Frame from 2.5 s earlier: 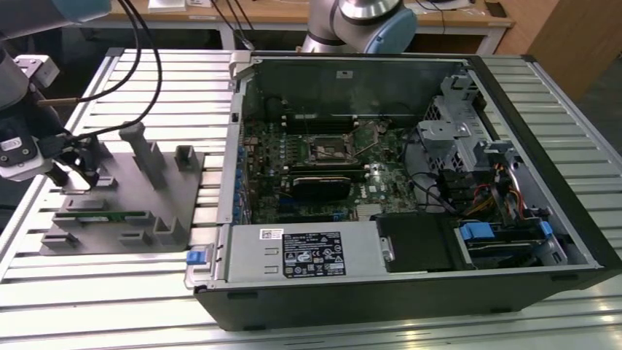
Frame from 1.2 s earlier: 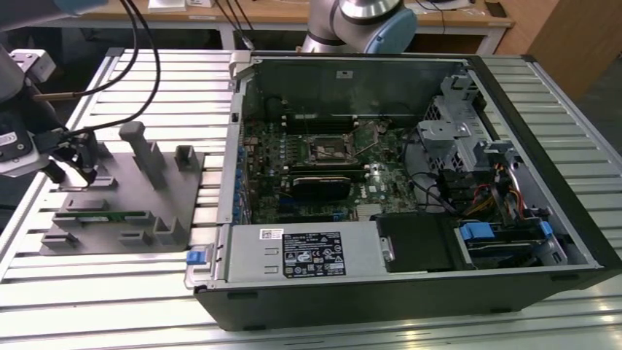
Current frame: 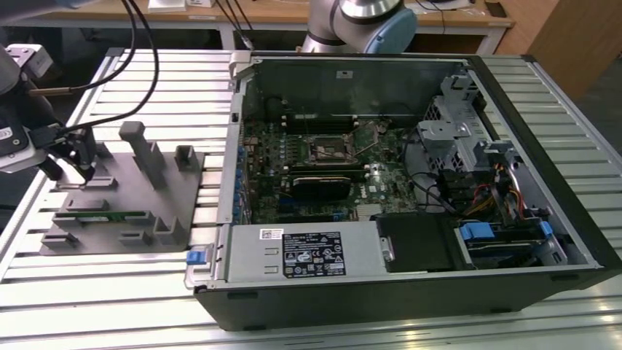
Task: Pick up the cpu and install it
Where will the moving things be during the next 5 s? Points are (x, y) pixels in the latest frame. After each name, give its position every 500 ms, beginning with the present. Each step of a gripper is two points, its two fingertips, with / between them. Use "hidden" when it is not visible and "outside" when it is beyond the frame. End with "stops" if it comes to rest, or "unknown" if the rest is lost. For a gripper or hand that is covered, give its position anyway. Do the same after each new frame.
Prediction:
square silver CPU: (72, 175) (71, 174) (69, 173) (68, 171) (67, 170) (64, 167) (61, 164) (58, 161) (54, 158) (51, 155) (49, 152)
black two-finger gripper: (56, 178)/(89, 178) (55, 177)/(88, 177) (54, 175)/(87, 175) (53, 174)/(86, 174) (51, 173)/(84, 173) (48, 170)/(82, 170) (45, 166)/(79, 166) (42, 163)/(76, 163) (39, 160)/(73, 159) (35, 157)/(70, 156) (33, 154)/(68, 153)

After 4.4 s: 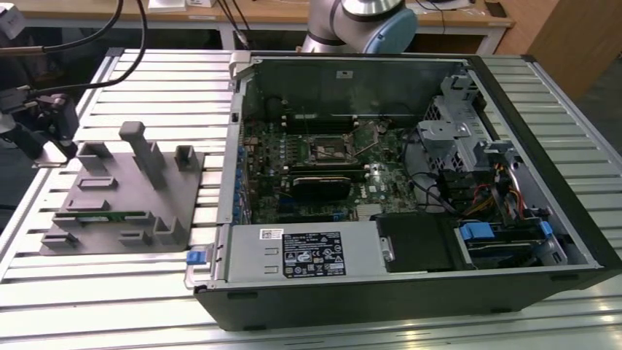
square silver CPU: (52, 156) (49, 153) (47, 150) (44, 147) (41, 144) (38, 140) (35, 137) (31, 133) (27, 128) (23, 123) (18, 117)
black two-finger gripper: (36, 157)/(71, 157) (33, 155)/(69, 154) (30, 152)/(66, 151) (28, 149)/(64, 148) (24, 146)/(61, 145) (21, 142)/(58, 141) (18, 139)/(55, 138) (14, 135)/(52, 134) (10, 130)/(48, 129) (5, 125)/(44, 124) (2, 119)/(40, 118)

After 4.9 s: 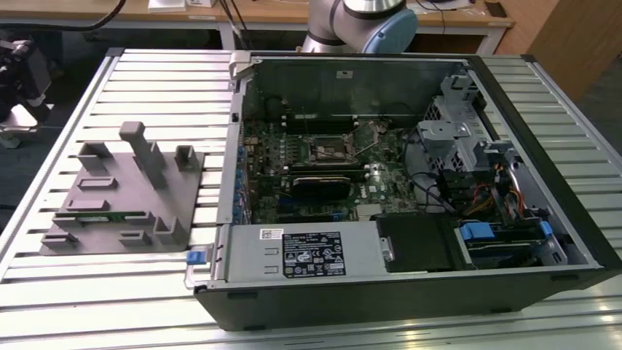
square silver CPU: (19, 119) (14, 111) (8, 103) (8, 99) (12, 98) (16, 96) (20, 94) (24, 92) (31, 91) (39, 90) (48, 89)
black two-finger gripper: (2, 121)/(41, 120) (0, 114)/(36, 113) (0, 106)/(31, 104) (0, 102)/(31, 100) (0, 101)/(35, 99) (2, 99)/(39, 97) (4, 97)/(43, 95) (6, 95)/(48, 93) (13, 94)/(55, 92) (21, 93)/(62, 91) (29, 92)/(71, 90)

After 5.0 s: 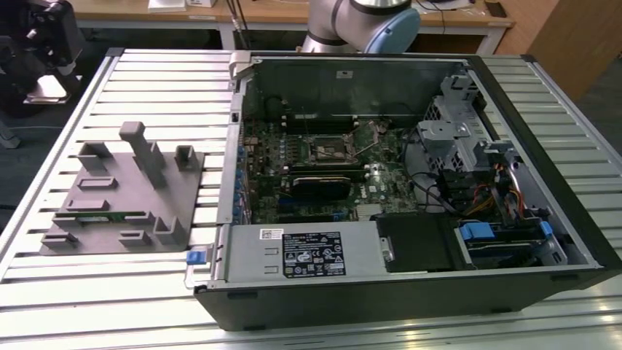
square silver CPU: (48, 89) (58, 89) (72, 89) (86, 89) (100, 88) (110, 88) (120, 87) (129, 87) (136, 86) (142, 85) (148, 84)
black two-finger gripper: (29, 92)/(71, 90) (40, 92)/(82, 90) (54, 92)/(95, 90) (68, 91)/(109, 90) (82, 91)/(121, 90) (91, 91)/(131, 90) (101, 91)/(141, 90) (110, 90)/(151, 90) (117, 90)/(158, 90) (124, 89)/(164, 89) (130, 87)/(170, 87)

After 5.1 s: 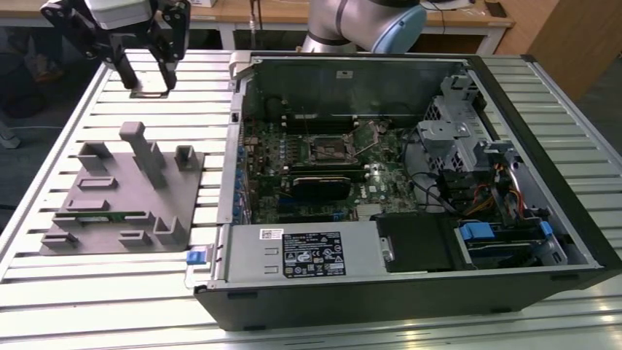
square silver CPU: (150, 84) (155, 82) (160, 81) (165, 79) (169, 78) (175, 76) (179, 75) (184, 75) (189, 73) (194, 71) (199, 69)
black two-finger gripper: (131, 87)/(171, 87) (136, 85)/(176, 85) (142, 83)/(181, 84) (147, 82)/(187, 83) (151, 81)/(190, 81) (156, 80)/(195, 80) (161, 79)/(200, 79) (166, 78)/(205, 78) (171, 76)/(209, 76) (176, 75)/(214, 75) (181, 73)/(219, 73)

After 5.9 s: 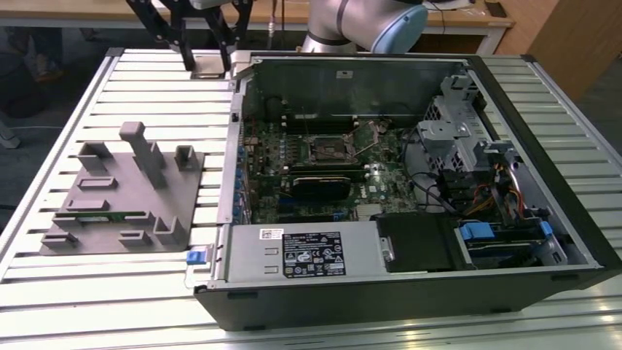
square silver CPU: (208, 65) (214, 64) (220, 62) (226, 60) (230, 59) (235, 57) (239, 56) (243, 53) (246, 52) (250, 51) (253, 50)
black two-finger gripper: (191, 69)/(227, 69) (196, 67)/(233, 67) (202, 65)/(239, 65) (208, 63)/(244, 63) (213, 62)/(249, 62) (217, 61)/(253, 61) (221, 59)/(257, 59) (225, 56)/(260, 56) (229, 56)/(264, 55) (233, 54)/(267, 53) (236, 52)/(270, 52)

